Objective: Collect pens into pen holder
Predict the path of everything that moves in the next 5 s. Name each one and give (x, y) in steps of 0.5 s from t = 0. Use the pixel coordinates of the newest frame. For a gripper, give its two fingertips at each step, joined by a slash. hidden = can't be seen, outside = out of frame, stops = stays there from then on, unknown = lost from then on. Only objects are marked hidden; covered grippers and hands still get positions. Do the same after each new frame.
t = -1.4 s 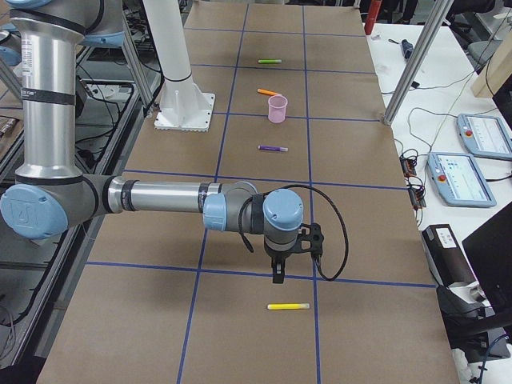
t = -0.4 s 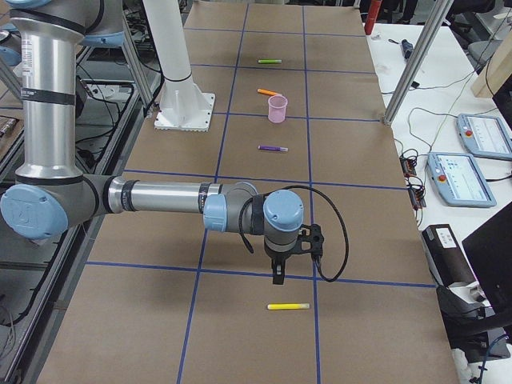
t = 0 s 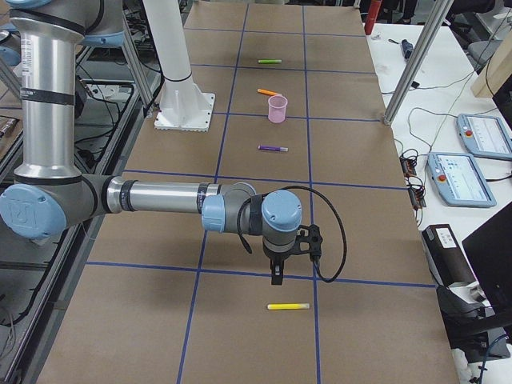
robot's left gripper: outside outside outside outside/(294, 2) outside/(296, 5) (298, 9)/(296, 16) (290, 28)/(290, 36) (281, 48)/(282, 57) (281, 56)/(282, 64) stops
robot's right gripper: (276, 248)/(276, 277) (279, 246)/(278, 276) (286, 239)/(286, 269) stops

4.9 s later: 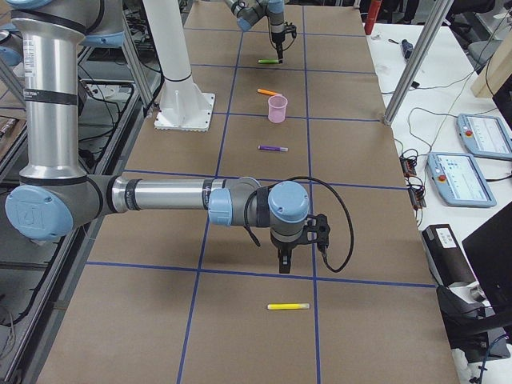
green pen: (270, 62) (270, 62) (270, 62) (270, 62) (270, 62) (270, 62) (270, 62) (270, 61) (274, 55) (277, 50) (288, 46)
robot's left gripper: (280, 58)/(281, 65) (279, 59)/(280, 65) (279, 60)/(280, 66) (278, 60)/(278, 66) (277, 60)/(278, 66) (277, 61)/(277, 66) (277, 62)/(277, 66) (277, 63)/(277, 65) (275, 59)/(275, 61) (282, 52)/(282, 53) (296, 47)/(296, 48)

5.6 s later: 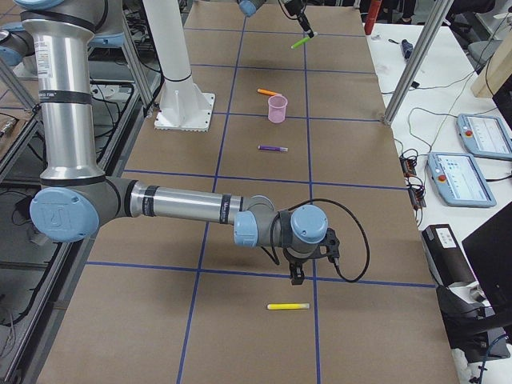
green pen: (303, 41) (302, 45) (301, 50) (301, 53) (302, 54) stops
robot's left gripper: (314, 38)/(314, 39) (312, 45)/(312, 46) (310, 48)/(310, 49) (310, 49)/(310, 50) (310, 50)/(310, 51) stops
robot's right gripper: (290, 252)/(293, 280) (289, 277)/(292, 305) (296, 288)/(301, 317) (294, 292)/(296, 322) (290, 290)/(293, 318) (289, 289)/(291, 316) (288, 293)/(290, 316) (287, 295)/(289, 315) (286, 301)/(287, 312) (286, 301)/(287, 313) (285, 305)/(286, 311)

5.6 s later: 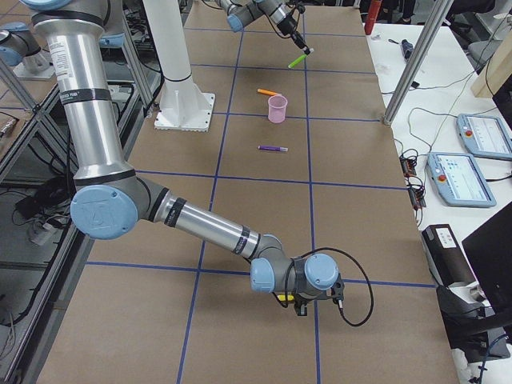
green pen: (301, 58) (296, 71) (291, 84) (286, 95) (283, 100) (279, 105) (277, 108) (277, 108) hidden hidden hidden
yellow pen: (298, 298) (314, 274) (331, 251) (343, 232) (345, 225) (347, 219) (351, 206) (356, 176) (354, 134) (342, 110) (332, 101)
robot's left gripper: (309, 55)/(309, 55) (304, 69)/(304, 70) (301, 85)/(300, 86) (295, 91)/(294, 92) (293, 93)/(293, 94) (293, 95)/(293, 96) (293, 91)/(292, 96) (295, 82)/(293, 87) (296, 74)/(294, 81) (290, 74)/(286, 83) (284, 79)/(279, 88)
robot's right gripper: (295, 295)/(295, 300) (320, 264)/(320, 269) (334, 238)/(335, 244) (339, 230)/(340, 235) (341, 224)/(343, 229) (343, 220)/(344, 225) (346, 208)/(348, 213) (353, 176)/(355, 181) (349, 135)/(352, 139) (341, 111)/(343, 114) (323, 98)/(326, 101)

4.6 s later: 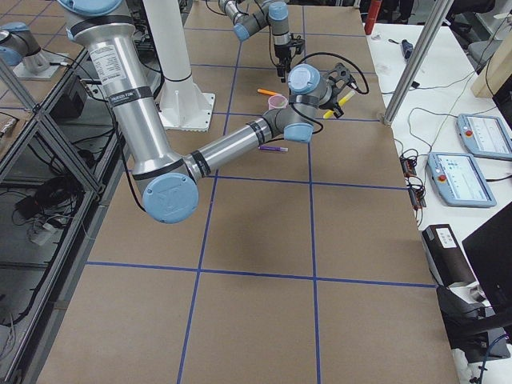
yellow pen: (339, 105) (330, 100) (321, 95) (312, 90) (311, 90) (310, 89) (311, 88) (311, 87) (311, 85) (314, 79) (314, 75)
robot's left gripper: (289, 75)/(284, 84) (284, 80)/(279, 90) (283, 84)/(279, 93) (280, 88)/(276, 96) (277, 91)/(273, 98) (275, 93)/(272, 99) (274, 95)/(272, 99) (273, 97)/(272, 99) (274, 93)/(273, 95) (285, 79)/(284, 80) (302, 60)/(302, 61)
robot's right gripper: (337, 106)/(339, 109) (321, 97)/(323, 100) (315, 94)/(317, 97) (312, 90)/(314, 93) (310, 89)/(313, 92) (309, 88)/(312, 91) (309, 88)/(311, 91) (309, 88)/(311, 91) (310, 85)/(312, 88) (310, 81)/(313, 84) (315, 72)/(317, 75)

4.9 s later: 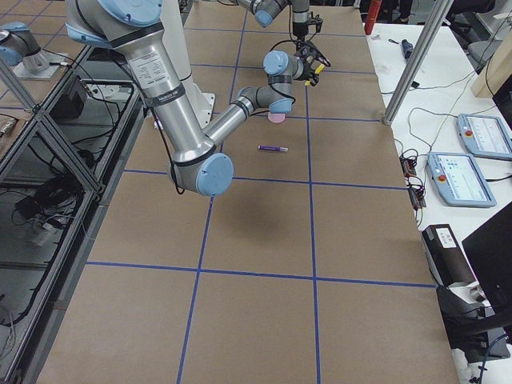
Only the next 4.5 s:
yellow pen: (315, 74) (307, 78) (299, 81) (292, 85) (288, 87) (284, 92) (282, 100) (279, 107) hidden hidden
robot's left gripper: (299, 63)/(299, 64) (308, 54)/(307, 56) (309, 54)/(309, 55) (309, 55)/(308, 56) (309, 55)/(308, 57) (309, 56)/(308, 58) (309, 56)/(308, 58) (309, 56)/(309, 57) (315, 50)/(314, 52) (314, 60)/(314, 62)
robot's right gripper: (314, 74)/(316, 77) (306, 74)/(308, 76) (295, 84)/(298, 86) (291, 86)/(293, 88) (286, 89)/(289, 92) (283, 91)/(285, 93) (280, 87)/(286, 93) (278, 77)/(291, 89) (288, 77)/(300, 90) (302, 91)/(312, 105)

